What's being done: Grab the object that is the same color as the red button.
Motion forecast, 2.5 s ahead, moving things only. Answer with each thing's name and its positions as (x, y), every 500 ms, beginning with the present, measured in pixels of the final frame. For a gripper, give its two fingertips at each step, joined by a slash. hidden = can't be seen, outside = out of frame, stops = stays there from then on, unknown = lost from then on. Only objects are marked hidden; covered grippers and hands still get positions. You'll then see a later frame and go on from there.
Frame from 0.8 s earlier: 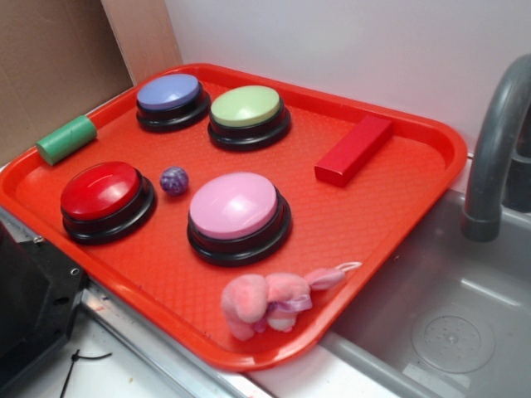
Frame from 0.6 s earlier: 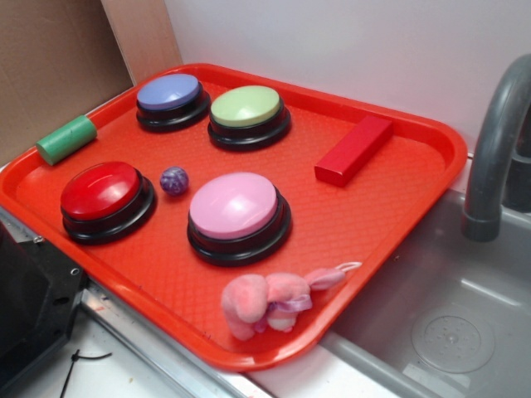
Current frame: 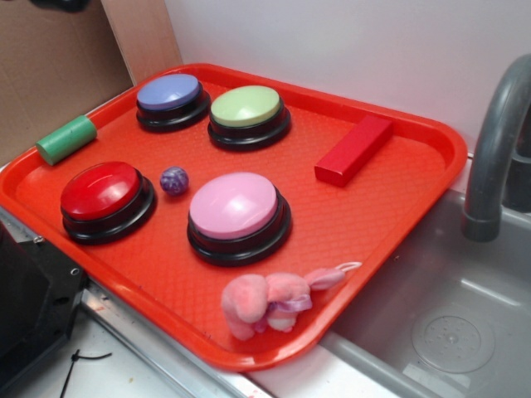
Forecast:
red rectangular block: (353, 150) (353, 150) (353, 150) (353, 150) (354, 152) (329, 148)
robot's right gripper: outside (160, 43)/(220, 50) (251, 98)/(310, 106) (309, 135)/(366, 144) (339, 154)/(389, 169) (320, 157)/(360, 173)

